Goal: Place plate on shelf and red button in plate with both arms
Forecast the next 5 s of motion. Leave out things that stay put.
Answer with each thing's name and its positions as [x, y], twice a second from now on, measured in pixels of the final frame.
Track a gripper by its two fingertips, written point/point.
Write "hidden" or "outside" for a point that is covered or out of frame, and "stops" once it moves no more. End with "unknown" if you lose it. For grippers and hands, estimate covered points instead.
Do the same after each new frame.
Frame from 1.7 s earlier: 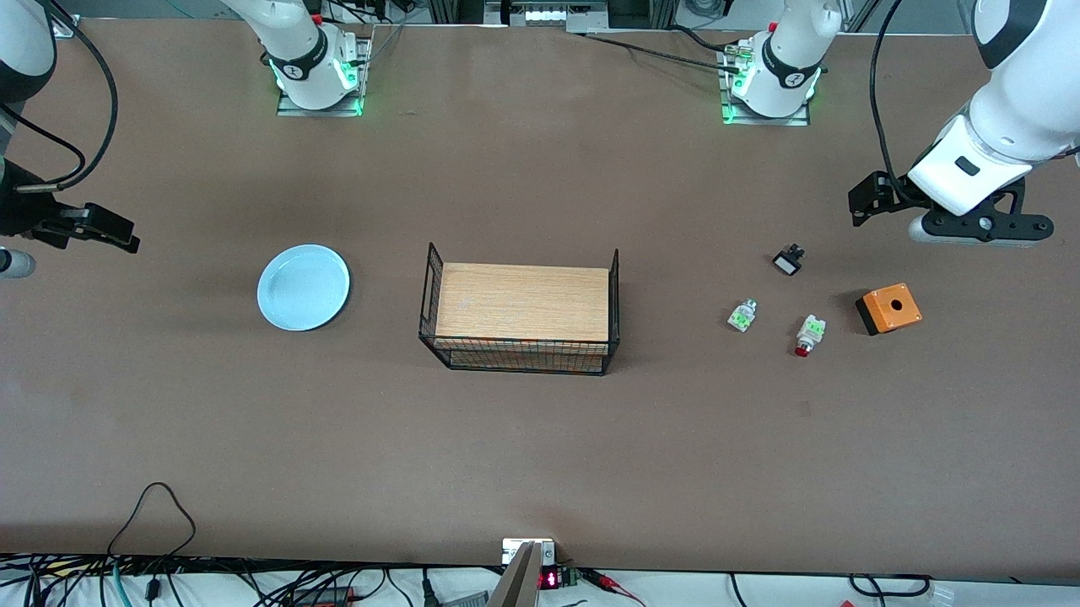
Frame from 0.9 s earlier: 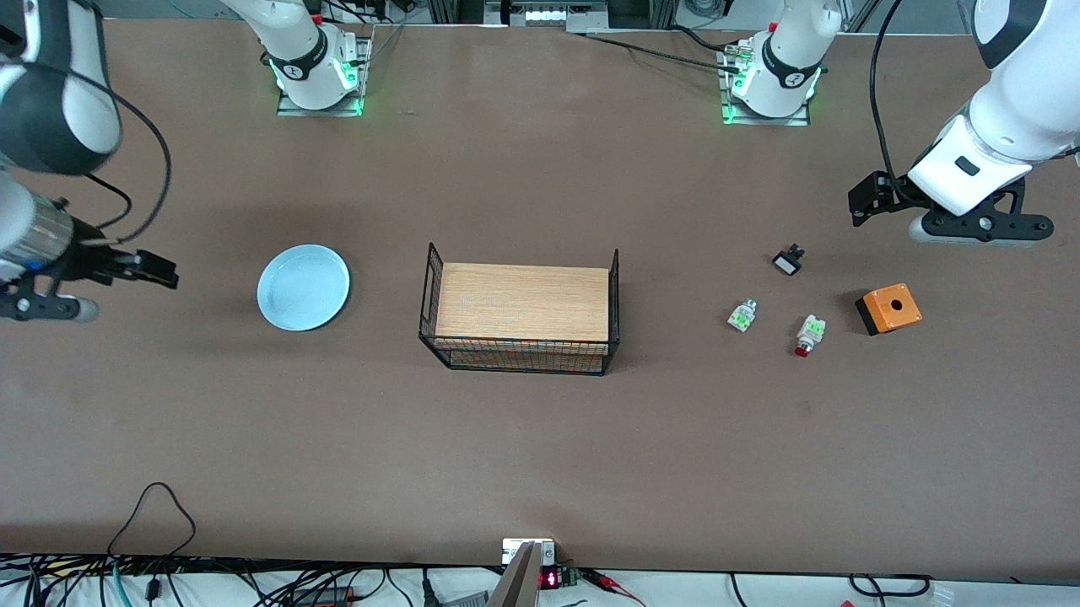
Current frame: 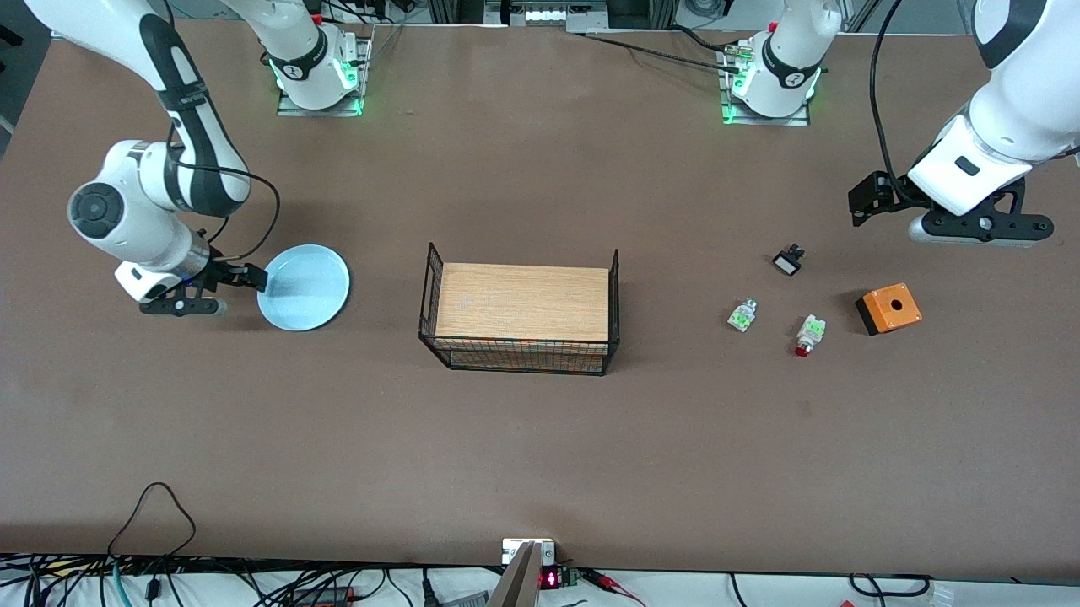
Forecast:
light blue plate: [304, 287] [304, 287] [303, 286] [301, 284] [285, 271] [288, 254] [356, 235] [426, 233] [489, 237] [502, 272] [515, 282]
robot's right gripper: [215, 287]/[260, 287] [230, 290]/[270, 288] [254, 292]/[264, 291] [258, 290]/[259, 289] [231, 268]/[233, 268] [230, 249]/[231, 249] [290, 215]/[291, 216] [390, 171]/[392, 172] [449, 193]/[450, 194] [462, 229]/[463, 230] [475, 242]/[476, 243]

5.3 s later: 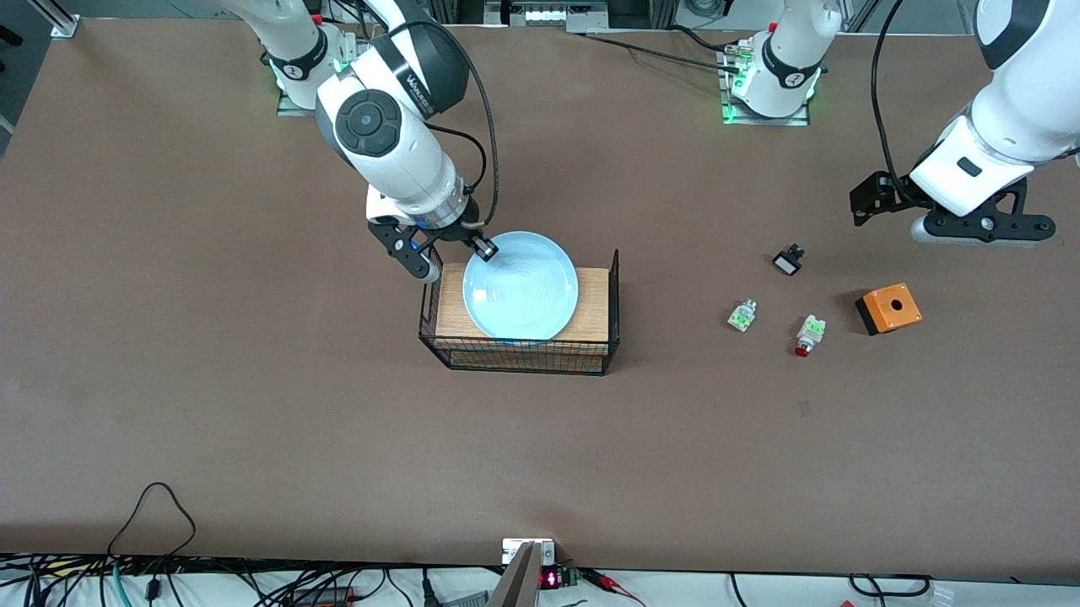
robot's left gripper: [858, 220]/[925, 223] [863, 221]/[929, 223] [869, 222]/[934, 222] [832, 272]/[888, 282] [792, 319]/[837, 337] [790, 326]/[830, 343] [797, 328]/[815, 336] [795, 313]/[813, 324] [757, 283]/[778, 297] [612, 233]/[636, 243] [538, 264]/[560, 272]
robot's right gripper: [481, 249]/[482, 250] [465, 254]/[477, 266] [422, 206]/[459, 243] [286, 223]/[334, 256] [131, 255]/[189, 274] [53, 253]/[118, 257] [86, 234]/[150, 240] stops

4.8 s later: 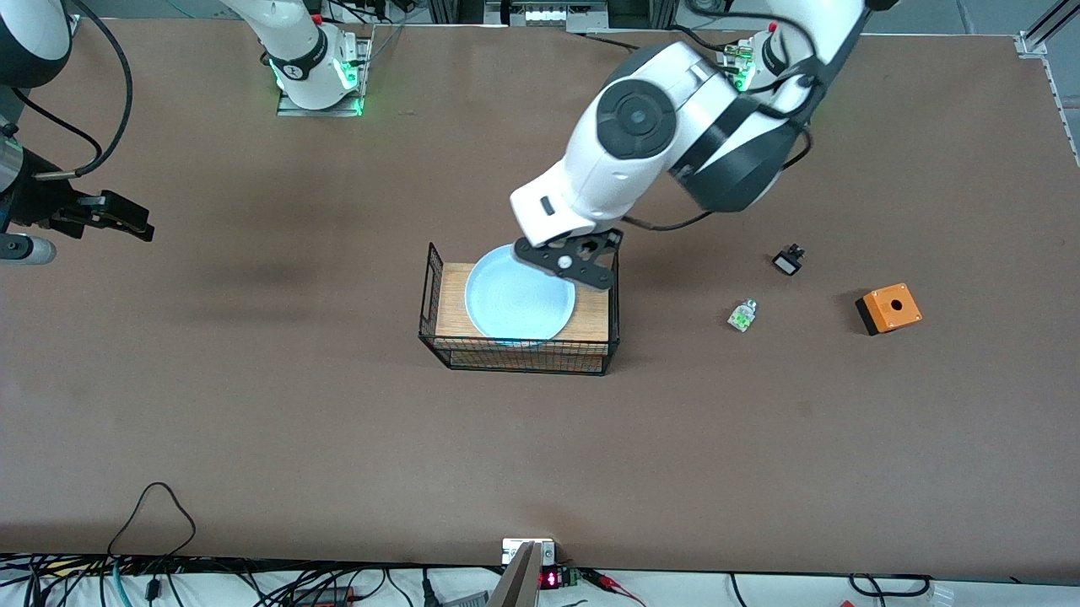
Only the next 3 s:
robot's left gripper: [547, 242]/[571, 251] [524, 273]/[545, 280] [511, 275]/[547, 287] [583, 258]/[642, 268] [759, 270]/[826, 266] [888, 264]/[962, 269] [897, 225]/[966, 226]

